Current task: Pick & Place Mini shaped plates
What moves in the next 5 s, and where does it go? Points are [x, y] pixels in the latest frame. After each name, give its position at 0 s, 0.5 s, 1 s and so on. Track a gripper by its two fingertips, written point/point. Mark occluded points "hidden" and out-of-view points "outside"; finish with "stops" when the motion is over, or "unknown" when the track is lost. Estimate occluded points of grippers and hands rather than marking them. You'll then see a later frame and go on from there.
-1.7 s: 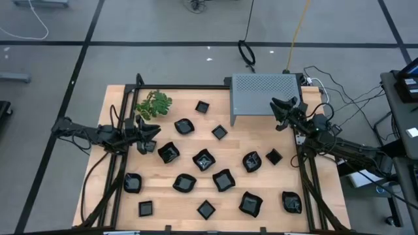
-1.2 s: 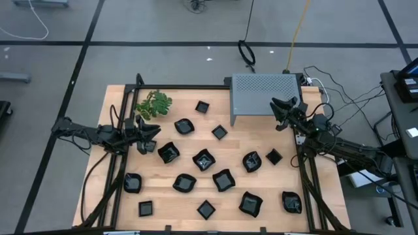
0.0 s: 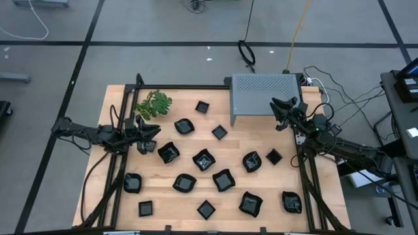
robot's right gripper: [268, 105]/[270, 102] [268, 105]/[270, 102] [268, 105]/[270, 102] [268, 105]/[270, 102] [268, 105]/[270, 102] [269, 105]/[270, 102] [269, 104]/[270, 102] [272, 102]/[272, 100] [271, 103]/[271, 99] [265, 133]/[266, 128] [265, 157]/[265, 152]

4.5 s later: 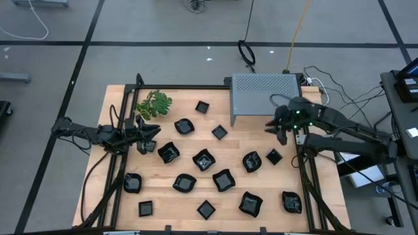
small black square plate: [274, 157] [274, 157] [274, 157] [274, 157] [274, 157] hidden hidden hidden [257, 142] [263, 105] hidden
robot's right gripper: [265, 133]/[266, 128] [265, 157]/[265, 152] [265, 164]/[266, 160] [271, 161]/[274, 158] [269, 153]/[272, 150] [269, 149]/[272, 145] [272, 149]/[274, 147] [267, 155]/[267, 155] [254, 146]/[254, 146] [272, 100]/[272, 100] [282, 94]/[282, 94]

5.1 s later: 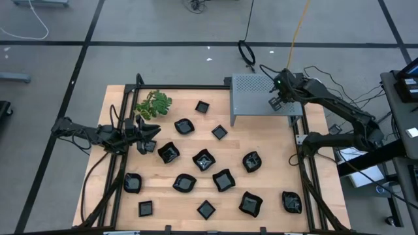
black leaf-shaped plate: [252, 161] [252, 161] [252, 161] [252, 161] [252, 161] [252, 161] [252, 161] [252, 161] [250, 158] [249, 149] [250, 109]
robot's right gripper: [283, 94]/[283, 94] [280, 92]/[283, 90] [272, 100]/[275, 97] [251, 148]/[250, 144] [254, 177]/[252, 173] [256, 175]/[254, 172] [256, 177]/[253, 173] [256, 171]/[252, 165] [254, 165]/[253, 163] [248, 163]/[248, 163] [250, 116]/[250, 116]

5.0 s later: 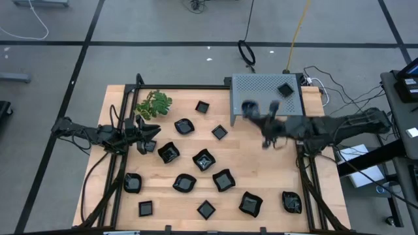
black leaf-shaped plate: [250, 109] [265, 93] stops
robot's right gripper: [250, 116]/[250, 116] [262, 99]/[262, 99] [261, 98]/[262, 97] [262, 98]/[266, 93] [259, 147]/[259, 141] [248, 175]/[246, 169] [232, 185]/[230, 179] [231, 195]/[228, 189] [228, 192]/[225, 186] [225, 183]/[223, 177] [226, 181]/[225, 178]

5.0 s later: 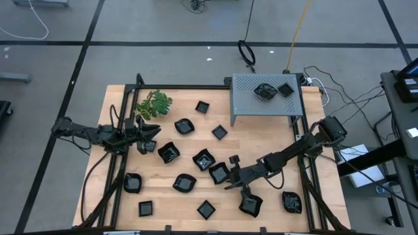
black wavy square plate: [219, 173] [221, 172] [231, 134] [242, 97] [246, 93] stops
robot's right gripper: [226, 181]/[225, 178] [226, 179]/[226, 179] [229, 150]/[229, 150] [242, 107]/[242, 107] [248, 103]/[248, 103] [248, 100]/[248, 100] [247, 100]/[248, 97] [247, 125]/[248, 121] [256, 170]/[254, 166] [257, 194]/[257, 189] [252, 198]/[251, 192]

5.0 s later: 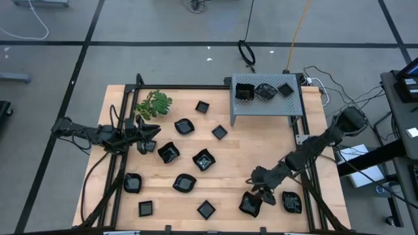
black wavy square plate: [251, 204] [251, 204] [246, 194] [238, 165] [233, 122] [241, 96] [247, 80] [249, 82] [248, 85] [246, 87] [246, 88]
robot's right gripper: [252, 198]/[251, 192] [250, 199]/[249, 194] [248, 196]/[248, 196] [234, 152]/[234, 152] [234, 99]/[234, 99] [249, 79]/[249, 79] [255, 75]/[255, 75] [254, 82]/[254, 82] [253, 84]/[253, 84] stops

